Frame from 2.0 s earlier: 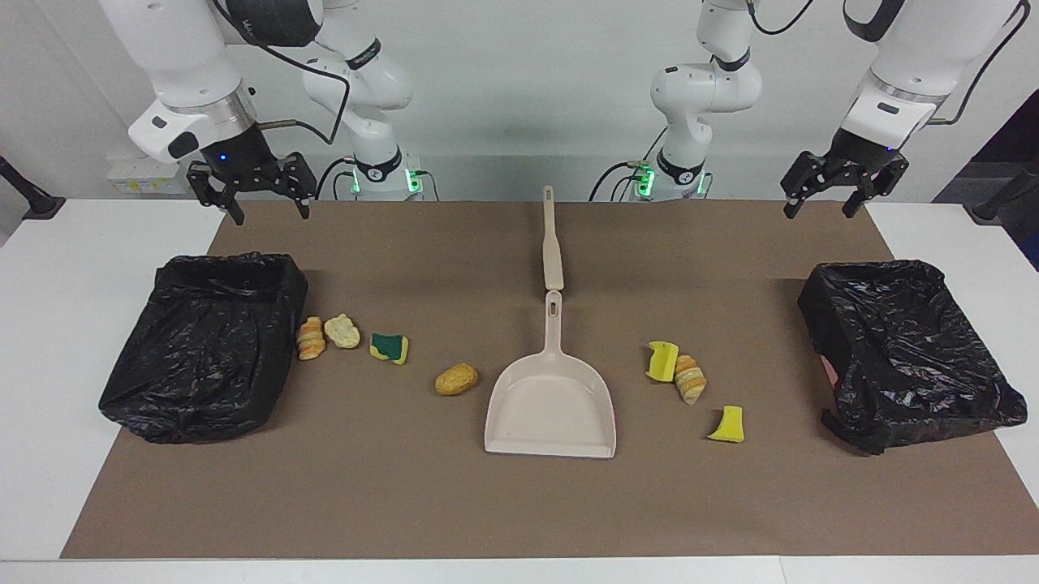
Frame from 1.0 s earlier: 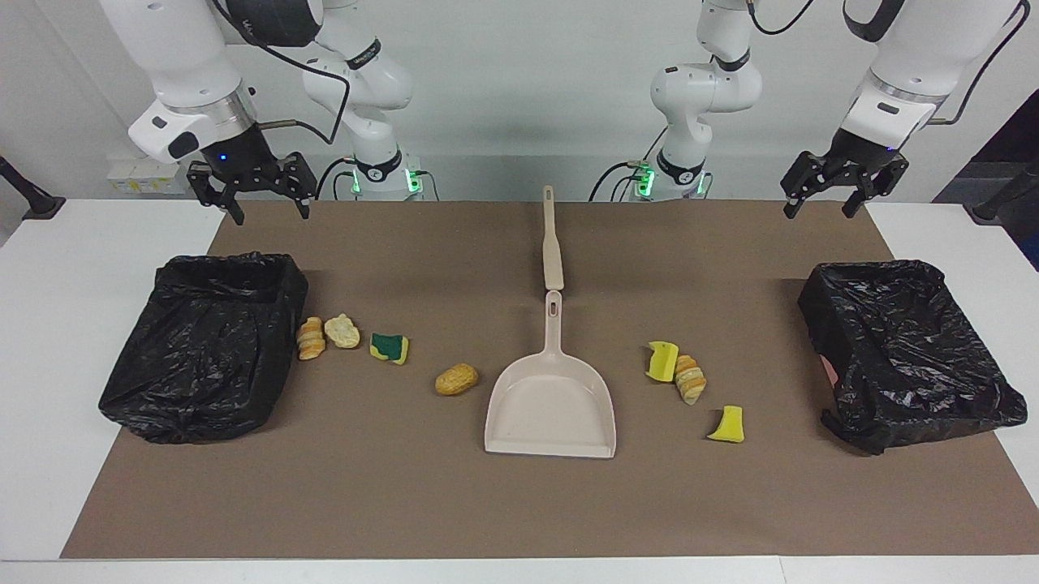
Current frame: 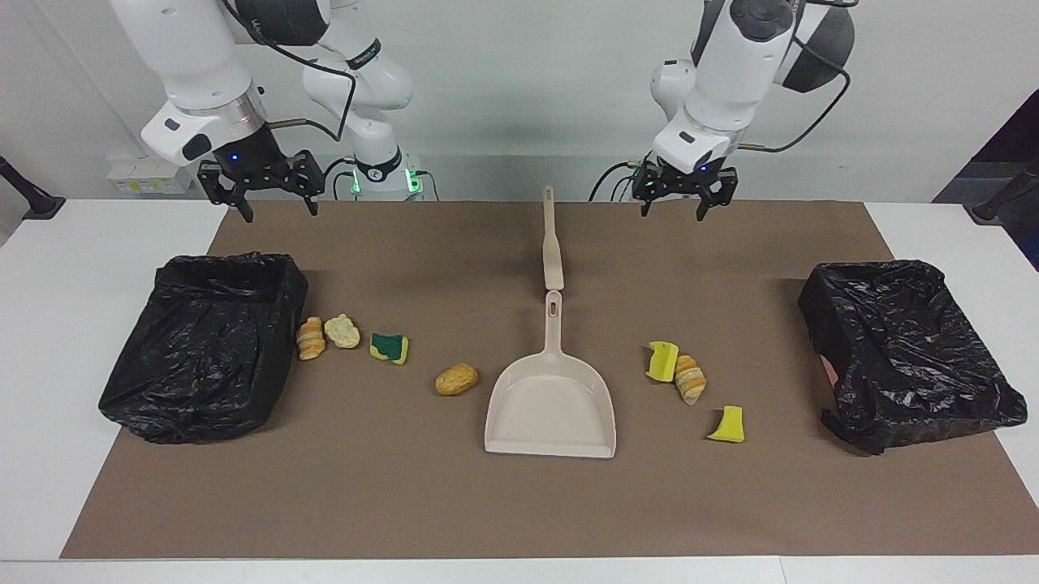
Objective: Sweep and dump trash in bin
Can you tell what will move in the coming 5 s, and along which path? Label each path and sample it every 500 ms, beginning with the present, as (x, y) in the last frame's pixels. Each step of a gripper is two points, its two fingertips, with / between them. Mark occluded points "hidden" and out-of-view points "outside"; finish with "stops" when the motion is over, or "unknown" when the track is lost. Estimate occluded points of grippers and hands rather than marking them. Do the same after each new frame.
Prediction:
beige hand brush: (552, 248) (552, 248) (552, 248) (552, 248) (552, 248) (555, 251) (582, 260) (671, 268) (771, 334) (778, 396) (766, 405)
robot's left gripper: (644, 213)/(694, 217) (567, 210)/(611, 214) (532, 219)/(570, 223) (534, 220)/(570, 224) (535, 220)/(562, 223) (544, 223)/(555, 224) (569, 222)/(580, 223) (664, 219)/(676, 221) (761, 277)/(775, 278) (766, 339)/(780, 340) (755, 349)/(770, 351)
robot's right gripper: (252, 218)/(311, 212) (274, 223)/(333, 215) (350, 277)/(404, 266) (382, 297)/(435, 287) (387, 299)/(439, 287) (403, 301)/(456, 291) (408, 304)/(461, 294) (454, 322)/(504, 314) (523, 335)/(568, 333) (538, 335)/(576, 333) (538, 333)/(568, 333)

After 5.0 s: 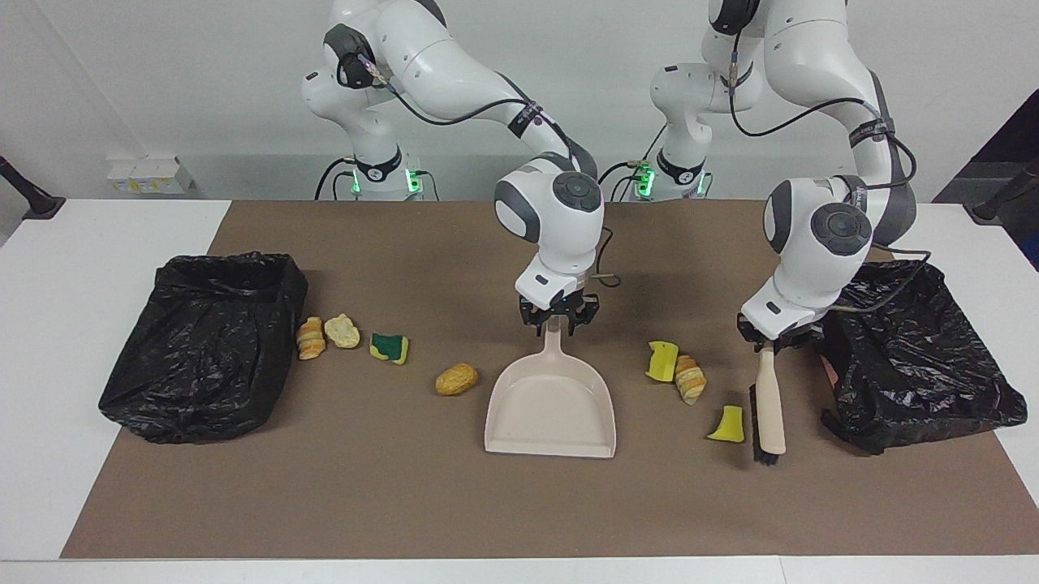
beige dustpan: (550, 399) (553, 398) (552, 379) (533, 355) (547, 344) (546, 343) (552, 346) (557, 346) (552, 346) (516, 346) (457, 333)
beige hand brush: (766, 406) (758, 404) (748, 397) (705, 371) (726, 347) (696, 344) (620, 329) (600, 323) (625, 312) (640, 281) (597, 274)
yellow sponge piece: (662, 360) (662, 360) (662, 359) (659, 339) (641, 331) (635, 330) (578, 319) (559, 318) (558, 320) (524, 318) (467, 303)
long striped croissant: (688, 378) (688, 378) (687, 377) (672, 363) (656, 354) (651, 353) (599, 348) (545, 342) (541, 342) (504, 341) (446, 328)
yellow sponge wedge: (727, 425) (727, 425) (721, 415) (680, 394) (666, 385) (660, 384) (610, 381) (560, 380) (555, 380) (517, 382) (456, 370)
robot's left gripper: (756, 349)/(770, 351) (748, 348)/(761, 350) (722, 333)/(735, 335) (679, 309)/(691, 310) (706, 298)/(718, 298) (678, 300)/(690, 300) (597, 285)/(608, 285) (581, 278)/(592, 278) (620, 258)/(632, 258) (623, 235)/(635, 234) (559, 231)/(571, 230)
robot's right gripper: (538, 333)/(568, 333) (539, 319)/(554, 319) (502, 291)/(517, 287) (467, 301)/(476, 289) (477, 320)/(482, 308) (478, 331)/(480, 318) (485, 338)/(486, 325) (489, 339)/(490, 326) (489, 339)/(490, 326) (445, 336)/(447, 322) (355, 320)/(358, 305)

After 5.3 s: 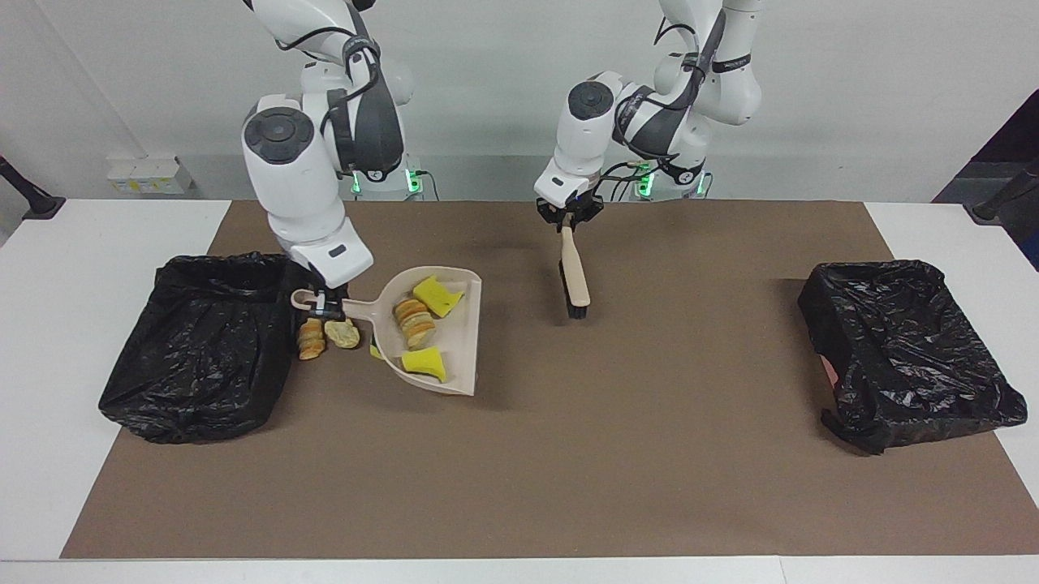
beige dustpan: (425, 326) (305, 318) (215, 315) (150, 315) (130, 306) (115, 298) (184, 314) (272, 336) (334, 349) (424, 373) (530, 406)
yellow sponge piece: (437, 295) (326, 289) (252, 295) (210, 308) (223, 318) (213, 317) hidden (213, 316) stops
long striped croissant: (414, 321) (297, 313) (218, 315) (182, 328) (233, 354) (237, 354) hidden (237, 354) stops
yellow sponge wedge: (424, 363) (296, 355) (205, 353) (146, 354) (154, 349) stops
robot's left gripper: (554, 232)/(564, 232) (552, 235)/(563, 235) (551, 240)/(562, 239) (560, 256)/(598, 251) (630, 280)/(672, 275) (700, 279)/(745, 276) (755, 262)/(804, 261) (805, 214)/(859, 214) (800, 195)/(856, 196) stops
robot's right gripper: (302, 317)/(306, 302) (185, 301)/(192, 286) (70, 278)/(82, 263) (69, 254)/(88, 243) (41, 229)/(61, 219) (36, 214)/(55, 203) (83, 236)/(101, 224) (197, 261)/(217, 252) (331, 269)/(350, 266) (460, 299)/(477, 298) (523, 335)/(538, 335)

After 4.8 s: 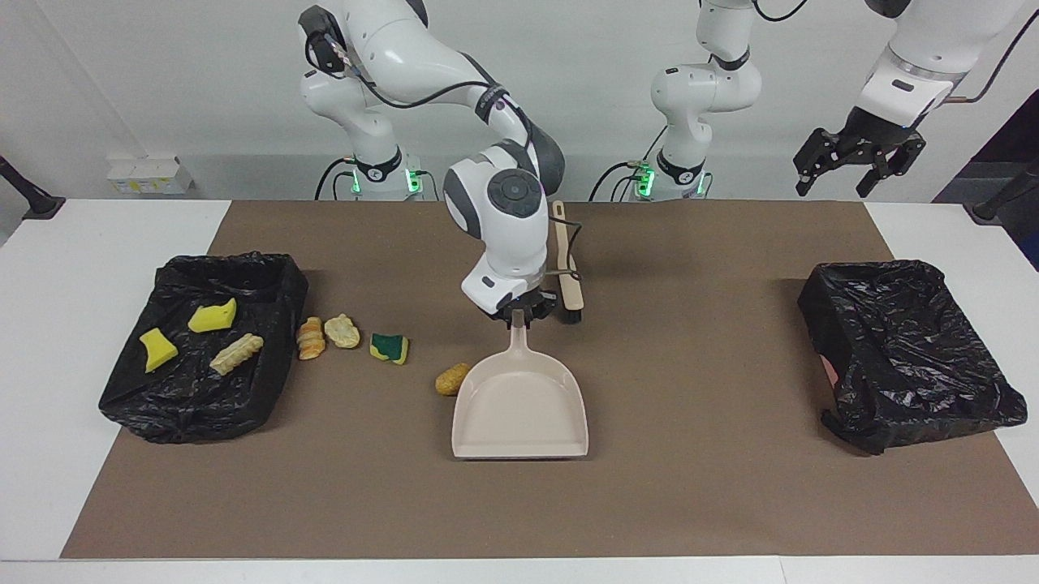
beige dustpan: (519, 402) (542, 410) stops
beige hand brush: (568, 271) (568, 271) (568, 271) (568, 271) (568, 271) (568, 271) (568, 271) (570, 266) (485, 223) (396, 266) (340, 286)
robot's left gripper: (802, 191)/(858, 191) (800, 191)/(856, 192) (809, 191)/(864, 191) (810, 191)/(865, 191) (805, 192)/(861, 192) (779, 242)/(838, 245) (727, 287)/(784, 293) (697, 316)/(754, 321) (605, 323)/(657, 332) (524, 332)/(571, 343) (512, 331)/(556, 342)
robot's right gripper: (505, 323)/(520, 323) (523, 339)/(546, 338) (507, 292)/(554, 290) (515, 241)/(558, 240) (536, 236)/(575, 231) (547, 237)/(572, 233) (556, 234)/(570, 231) (539, 212)/(550, 211) (482, 174)/(495, 174) (404, 212)/(417, 216) (321, 240)/(334, 244)

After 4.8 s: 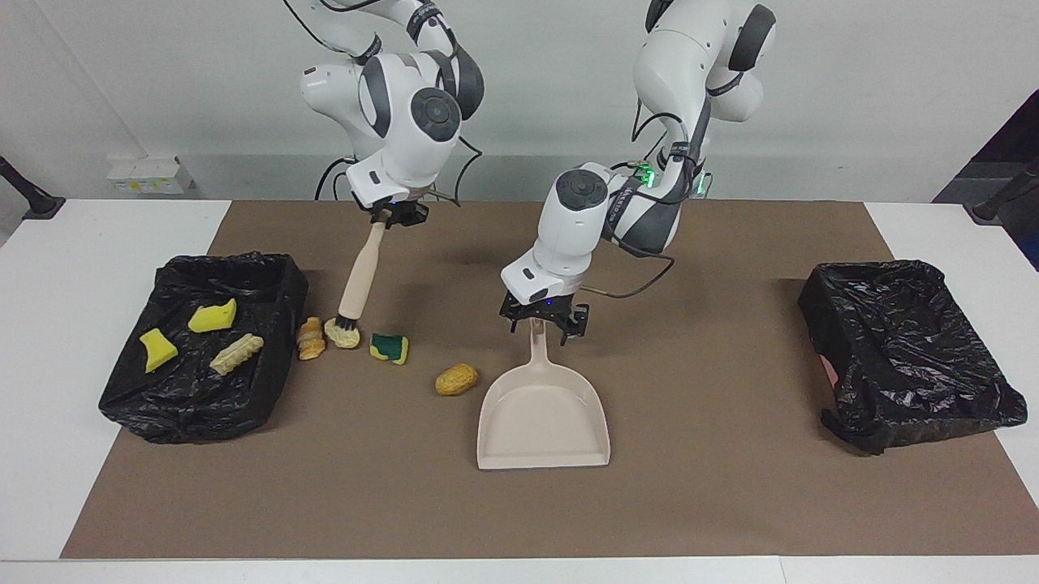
beige dustpan: (542, 410) (541, 411) (530, 415) (569, 408) (581, 387) (577, 374) (566, 366) stops
beige hand brush: (360, 276) (313, 302) (349, 308) (375, 305) (323, 300) (311, 290) (370, 301) (391, 311) (381, 325) (403, 345) (462, 344)
small golden croissant: (310, 337) (310, 337) (310, 337) (310, 337) (310, 337) (317, 339) (382, 356) (417, 364) (417, 363) (429, 367) (481, 367)
pale bread piece: (341, 331) (344, 331) (369, 336) (393, 344) (391, 344) (394, 344) (419, 343) (432, 342) (432, 342) (439, 341) (485, 338)
green and yellow sponge: (388, 347) (389, 348) (401, 353) (427, 362) (427, 362) (429, 362) (449, 363) (459, 363) (459, 363) (464, 362) (519, 356)
golden brown potato: (456, 380) (456, 380) (456, 380) (456, 380) (456, 380) (457, 380) (467, 387) (472, 391) (472, 391) (472, 391) (495, 399)
robot's left gripper: (510, 330)/(555, 342) (518, 333)/(560, 344) (542, 342)/(558, 347) (620, 339)/(633, 350) (637, 329)/(646, 342) (630, 323)/(637, 335) (621, 321)/(628, 333) stops
robot's right gripper: (346, 230)/(359, 234) (320, 250)/(333, 254) (347, 261)/(359, 263) (373, 253)/(386, 254) (318, 241)/(330, 245) (326, 248)/(338, 252) (383, 258)/(395, 259) (388, 255)/(401, 256) (379, 284)/(392, 284) (415, 302)/(427, 302) (464, 296)/(476, 294)

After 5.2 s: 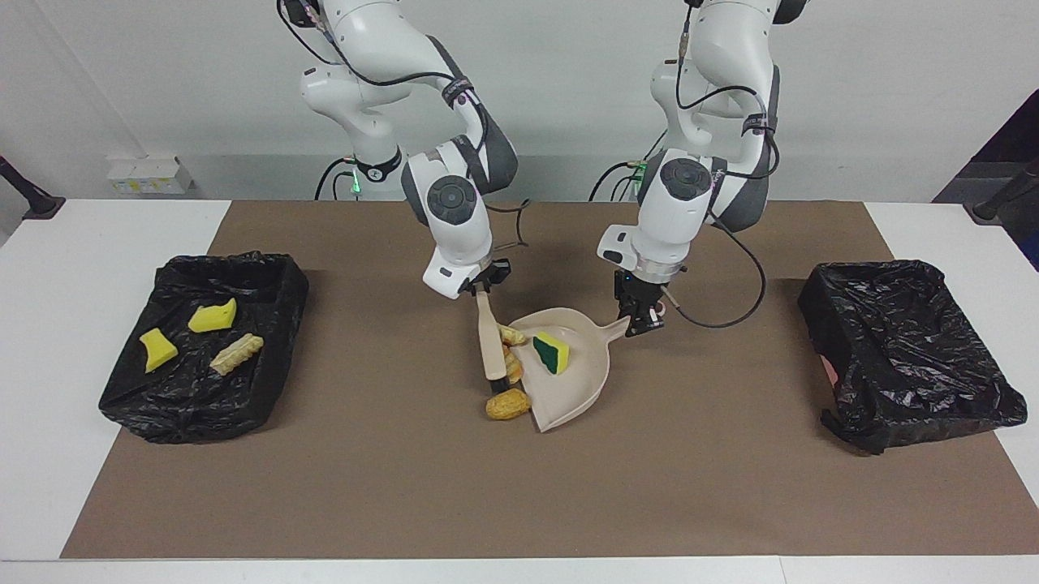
beige dustpan: (562, 363) (564, 364) (566, 369) (569, 374) (571, 376) (571, 376) (610, 388) (674, 400) (821, 390) (950, 343) (959, 321)
beige hand brush: (490, 339) (502, 333) (457, 362) (463, 382) (520, 362) (529, 359) (502, 334) (498, 298) (528, 269) stops
small golden croissant: (508, 365) (547, 346) (544, 351) (547, 354) (557, 358) (558, 360) (587, 371) (646, 384) (782, 381) (910, 335) (924, 313)
pale bread piece: (510, 336) (528, 326) (523, 335) (527, 339) (543, 339) (545, 339) (569, 353) (623, 368) (756, 368) (885, 322) (898, 302)
green and yellow sponge: (550, 352) (573, 343) (573, 346) (576, 348) (583, 350) (586, 350) (615, 359) (672, 368) (806, 360) (935, 315) (955, 297)
golden brown potato: (508, 404) (508, 404) (508, 404) (517, 402) (566, 390) (572, 389) (601, 412) (672, 426) (828, 421) (957, 368) (959, 344)
robot's left gripper: (622, 323)/(629, 335) (622, 323)/(630, 335) (622, 323)/(631, 335) (621, 323)/(631, 334) (618, 319)/(630, 329) (619, 320)/(632, 330) (655, 322)/(670, 331) (740, 322)/(759, 329) (870, 296)/(890, 302) (964, 258)/(985, 263) (1003, 233)/(1025, 239)
robot's right gripper: (479, 291)/(491, 288) (485, 284)/(497, 280) (426, 319)/(439, 316) (450, 335)/(463, 332) (499, 313)/(511, 308) (480, 308)/(492, 304) (464, 266)/(478, 264) (501, 237)/(513, 236) (529, 216)/(540, 216) (524, 220)/(544, 221) (514, 221)/(554, 219)

